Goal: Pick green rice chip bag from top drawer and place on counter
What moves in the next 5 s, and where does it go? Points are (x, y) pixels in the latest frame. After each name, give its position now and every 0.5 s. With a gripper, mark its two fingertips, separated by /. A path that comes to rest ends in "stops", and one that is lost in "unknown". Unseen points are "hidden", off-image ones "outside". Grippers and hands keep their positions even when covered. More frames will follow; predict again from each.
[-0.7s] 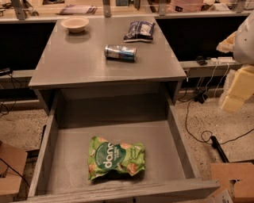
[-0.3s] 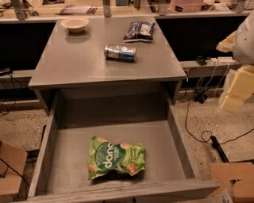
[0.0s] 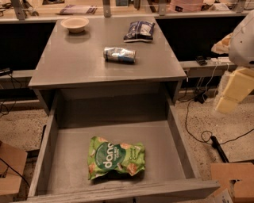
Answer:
green rice chip bag: (115, 158) (115, 158) (115, 158) (115, 158) (115, 158) (115, 158) (115, 158) (115, 157) (114, 156) (115, 155) (119, 146)
robot gripper: (217, 116)/(212, 50) (199, 125)/(192, 63) (185, 133)/(177, 75) (172, 140)/(165, 86) (157, 150)/(151, 100) (142, 160)/(138, 114) (130, 168)/(129, 124) (120, 173)/(127, 135) (118, 172)/(125, 141) (119, 166)/(124, 144) (123, 153)/(128, 137)

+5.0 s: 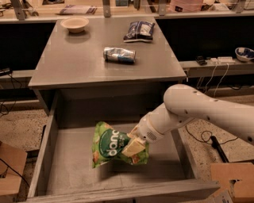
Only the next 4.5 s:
green rice chip bag: (119, 146) (123, 121) (127, 95) (123, 64) (117, 60) (97, 54) (77, 48) (63, 46) (61, 52) (64, 54)
robot gripper: (123, 153)/(128, 137) (129, 128)/(133, 110) (134, 103)/(137, 84) (131, 72)/(135, 50) (125, 69)/(129, 48) (105, 63)/(109, 43) (86, 56)/(89, 37) (71, 54)/(74, 36) (67, 59)/(70, 43) (69, 61)/(72, 45)

